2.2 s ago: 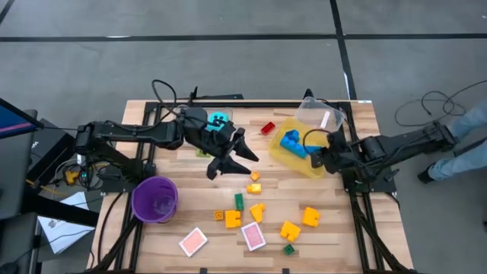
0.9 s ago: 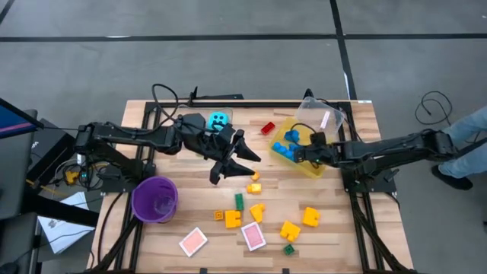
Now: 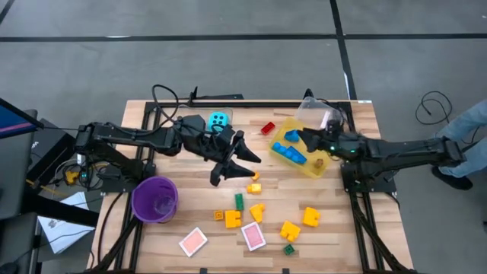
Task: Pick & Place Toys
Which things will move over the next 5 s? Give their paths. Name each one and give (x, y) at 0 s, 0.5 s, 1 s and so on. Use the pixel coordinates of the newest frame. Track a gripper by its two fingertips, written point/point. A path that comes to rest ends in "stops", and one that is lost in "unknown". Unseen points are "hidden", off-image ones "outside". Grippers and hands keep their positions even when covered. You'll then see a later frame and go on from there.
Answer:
robot's left gripper: (261, 162)/(255, 175) (262, 155)/(258, 168) (261, 147)/(262, 160) (248, 162)/(253, 179) (251, 178)/(258, 191) (249, 193)/(262, 196) (229, 192)/(244, 194) (231, 200)/(246, 202) (232, 200)/(244, 202) (237, 198)/(243, 199) (255, 173)/(260, 174)
robot's right gripper: (297, 131)/(302, 129) (301, 139)/(303, 135) (302, 141)/(303, 137) (302, 144)/(302, 139) (302, 148)/(301, 143) (303, 159)/(299, 152) (303, 162)/(299, 154) stops

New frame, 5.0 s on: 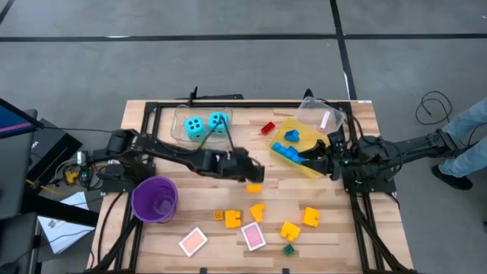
long green brick: hidden (275, 149) (274, 147) (274, 144) (274, 141) (272, 142) (272, 142) (272, 141) (285, 139) (310, 140) (324, 144)
robot's left gripper: (255, 173)/(260, 174) (271, 147)/(276, 147) (273, 146)/(277, 146) (273, 147)/(277, 147) (272, 139)/(276, 139) (270, 142)/(274, 142) (271, 142)/(275, 142) (270, 141)/(275, 141) (271, 149)/(277, 151) (276, 152)/(280, 155) (277, 150)/(281, 153)
robot's right gripper: (301, 163)/(298, 155) (292, 162)/(291, 154) (277, 155)/(280, 148) (267, 154)/(272, 148) (268, 152)/(274, 146) (268, 149)/(273, 144) (267, 149)/(272, 145) (269, 148)/(271, 146) (280, 140)/(282, 139) (310, 149)/(313, 148) (326, 151)/(330, 151)

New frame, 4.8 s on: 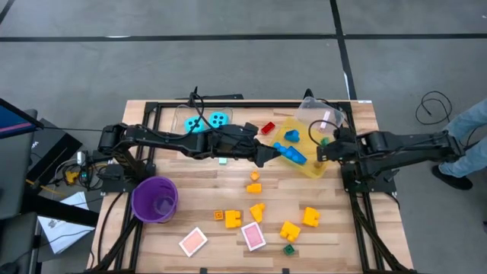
long green brick: (324, 144) hidden hidden hidden hidden (307, 142) stops
robot's left gripper: (277, 150)/(281, 153) (277, 150)/(281, 153) (278, 150)/(281, 153) (278, 150)/(281, 153) (278, 150)/(281, 153) (280, 148)/(282, 153) (260, 133)/(264, 149) (234, 168)/(233, 188) (220, 195)/(219, 213) (217, 200)/(215, 217) (223, 206)/(221, 222)
robot's right gripper: (324, 150)/(328, 149) (326, 153)/(330, 152) (327, 150)/(331, 150) (325, 150)/(331, 150) (322, 150)/(330, 149) (312, 137)/(318, 136) (315, 128)/(320, 127) stops

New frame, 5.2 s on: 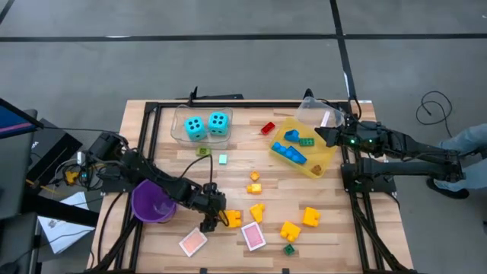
small orange square brick: (218, 215) (218, 215) hidden hidden (236, 171) (247, 146) (247, 148) (247, 150) (248, 150) (250, 148) hidden
robot's left gripper: (221, 205)/(220, 221) (220, 206)/(217, 221) (221, 206)/(220, 214) (223, 200)/(223, 208) (236, 167)/(237, 174) (246, 142)/(248, 150) (247, 144)/(249, 152) (247, 147)/(249, 155) (247, 147)/(249, 155) (246, 145)/(249, 156) (229, 131)/(234, 145)
robot's right gripper: (315, 129)/(319, 128) (315, 129)/(319, 128) (314, 130)/(319, 129) (314, 131)/(319, 130) (307, 133)/(310, 132) (278, 143)/(281, 142) (255, 148)/(258, 147) (242, 152)/(246, 149) (244, 153)/(246, 151) (245, 151)/(247, 150) (261, 152)/(264, 150)

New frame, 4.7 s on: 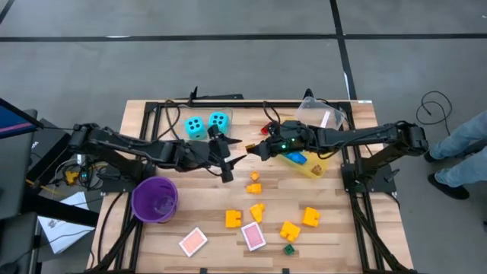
small orange square brick: (250, 148) hidden hidden hidden hidden hidden hidden hidden (320, 148) stops
robot's left gripper: (242, 141)/(246, 155) (221, 127)/(227, 139) (221, 131)/(226, 140) (221, 132)/(225, 139) (221, 132)/(225, 139) (221, 132)/(225, 139) (221, 132)/(225, 139) (224, 126)/(229, 134) (246, 107)/(256, 119) (265, 93)/(275, 102) (266, 118)/(270, 130)
robot's right gripper: (247, 150)/(249, 149) (278, 153)/(281, 151) (315, 146)/(319, 144) (329, 149)/(333, 148) (330, 148)/(335, 147) (329, 146)/(335, 146) (323, 145)/(335, 145) (322, 142)/(332, 143) (323, 137)/(331, 139) stops

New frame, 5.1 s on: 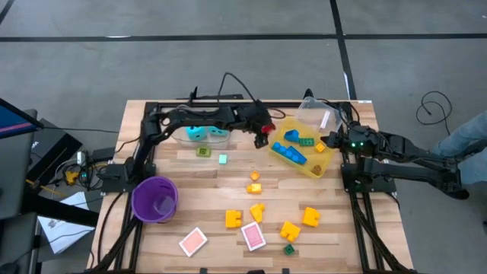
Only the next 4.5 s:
robot's left gripper: (265, 122)/(268, 133) (263, 122)/(265, 134) (263, 122)/(265, 133) (266, 114)/(271, 122) (276, 109)/(276, 109) (277, 109)/(277, 109) (281, 120)/(281, 120) (229, 119)/(229, 119) (223, 128)/(223, 128) (217, 128)/(217, 128)
robot's right gripper: (321, 138)/(328, 140) (321, 138)/(328, 141) (321, 138)/(329, 140) (319, 136)/(326, 137) (316, 134)/(322, 135) (315, 136)/(321, 137) (306, 128)/(310, 126) (283, 113)/(289, 111) (274, 112)/(278, 109) (270, 124)/(270, 124)

